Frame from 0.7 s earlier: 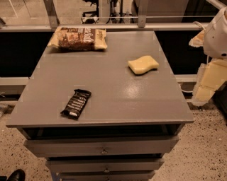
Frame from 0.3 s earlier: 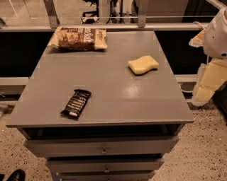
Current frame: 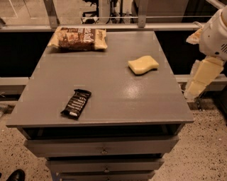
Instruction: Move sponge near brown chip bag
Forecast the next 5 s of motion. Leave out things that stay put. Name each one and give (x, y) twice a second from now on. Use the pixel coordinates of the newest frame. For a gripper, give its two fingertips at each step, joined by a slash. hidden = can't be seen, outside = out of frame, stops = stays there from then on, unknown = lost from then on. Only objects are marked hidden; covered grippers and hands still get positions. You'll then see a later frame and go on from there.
yellow sponge: (143, 65) (143, 65) (143, 65) (143, 65) (144, 63) (143, 60) (142, 55) (139, 50) (131, 47) (120, 45) (117, 46)
robot gripper with yellow fingers: (188, 97)/(187, 41) (173, 85)/(179, 39) (160, 77)/(172, 40) (148, 73)/(164, 45) (142, 72)/(153, 54) (142, 68)/(149, 53) (141, 62)/(147, 49) (138, 57)/(144, 44) (130, 55)/(136, 42) (119, 52)/(125, 40) (116, 53)/(122, 41)

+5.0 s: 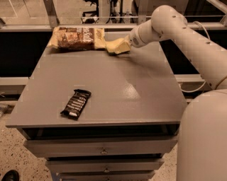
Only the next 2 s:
robot gripper with yellow fingers: (116, 53)/(122, 41) (115, 53)/(121, 41) (113, 53)/(123, 38) (111, 54)/(126, 35) (112, 53)/(130, 33)

